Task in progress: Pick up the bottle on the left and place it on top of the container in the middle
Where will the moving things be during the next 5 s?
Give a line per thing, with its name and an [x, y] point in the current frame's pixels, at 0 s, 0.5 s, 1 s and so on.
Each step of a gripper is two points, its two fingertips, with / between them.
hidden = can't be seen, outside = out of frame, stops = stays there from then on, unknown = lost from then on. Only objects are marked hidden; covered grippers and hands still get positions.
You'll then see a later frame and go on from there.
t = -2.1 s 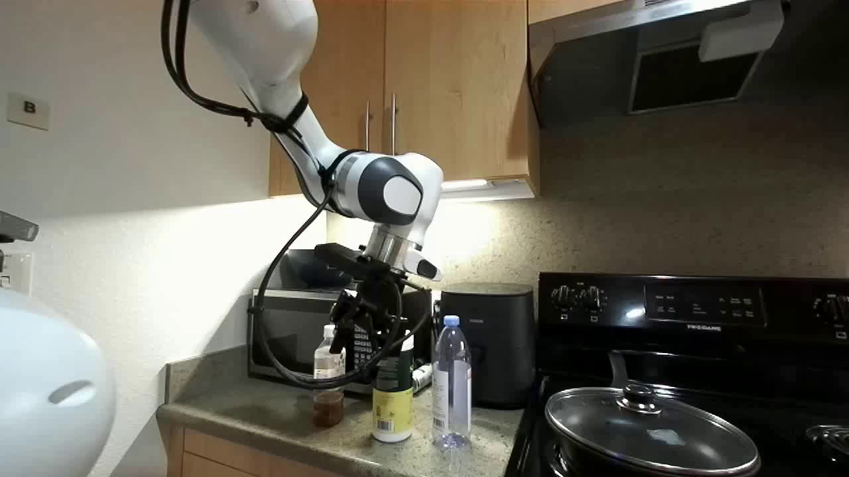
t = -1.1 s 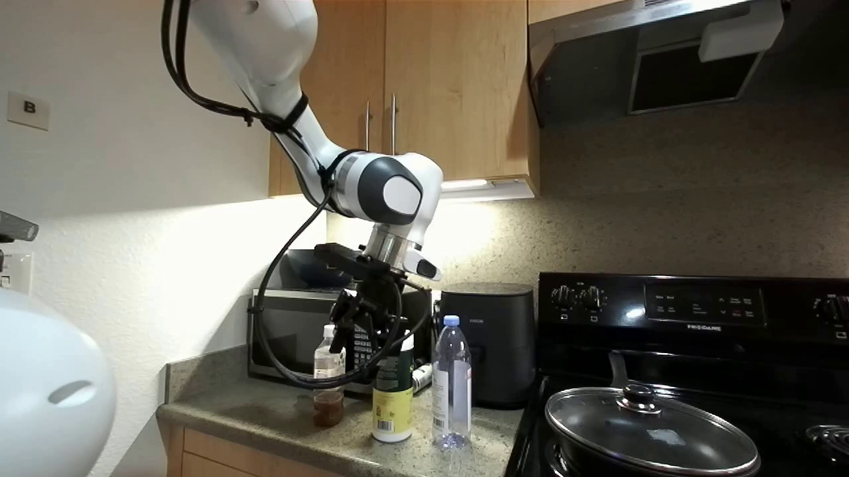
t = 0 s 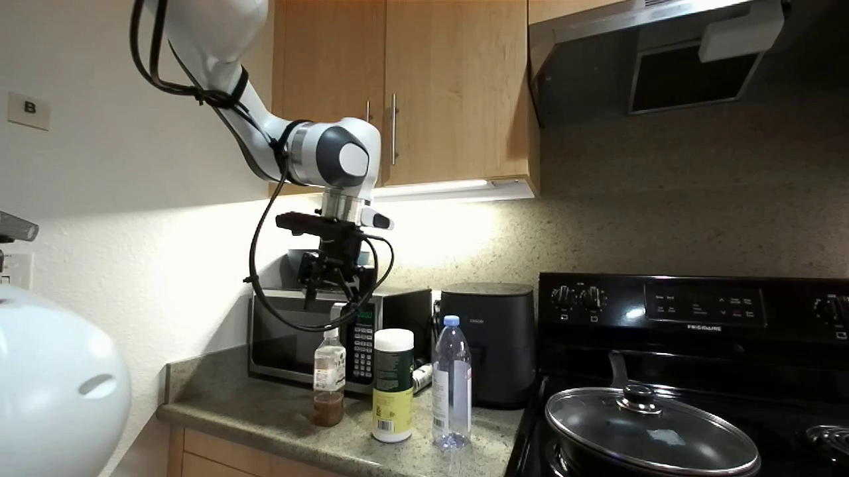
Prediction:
gripper: [348, 322]/[311, 311] [331, 311]/[293, 303] [304, 312]/[266, 309] [304, 313]/[265, 310] [302, 306]/[266, 304] [309, 305]/[275, 302] [320, 307]/[289, 303] [343, 313]/[317, 308] [344, 316]/[319, 311] [344, 328]/[319, 323] [340, 334]/[321, 329]

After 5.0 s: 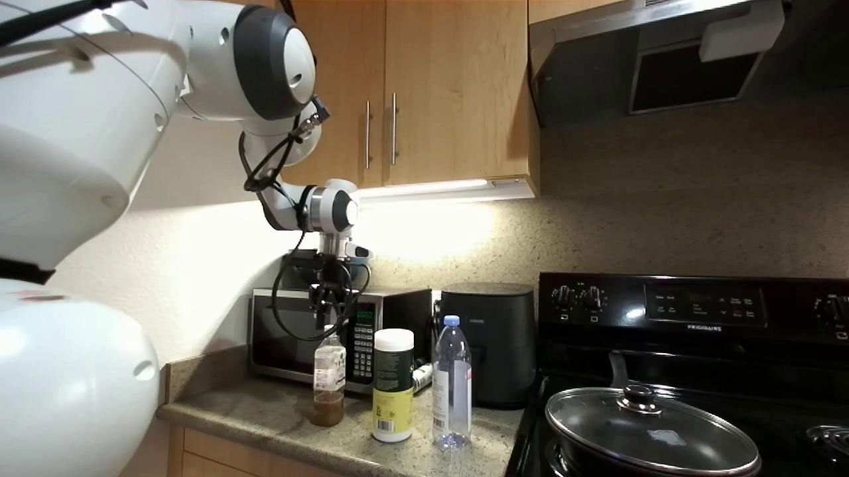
clear bottle with brown liquid: [329, 378] [328, 378] [324, 367] [321, 336] [329, 295] [331, 287] [344, 286] [370, 279] [377, 278] [382, 282] [389, 282]
gripper: [340, 334]/[321, 329] [336, 334]/[327, 332] [333, 333]/[325, 330] [326, 296]/[317, 293] [333, 249]/[325, 248] [332, 246]/[324, 245] [345, 243]/[337, 242] [373, 231]/[366, 232] [377, 232]/[370, 232] [382, 235]/[375, 236] [391, 235]/[385, 236]

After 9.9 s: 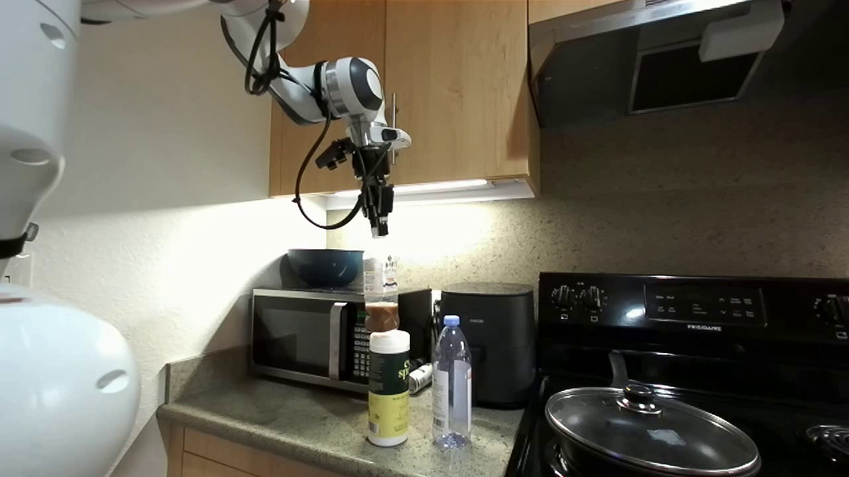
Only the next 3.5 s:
gripper: [384, 235]/[379, 236] [386, 237]/[380, 238] [391, 236]/[385, 237] [395, 236]/[389, 237] [394, 238]/[388, 239] [395, 239]/[387, 240] [398, 233]/[383, 236] [395, 205]/[380, 207]

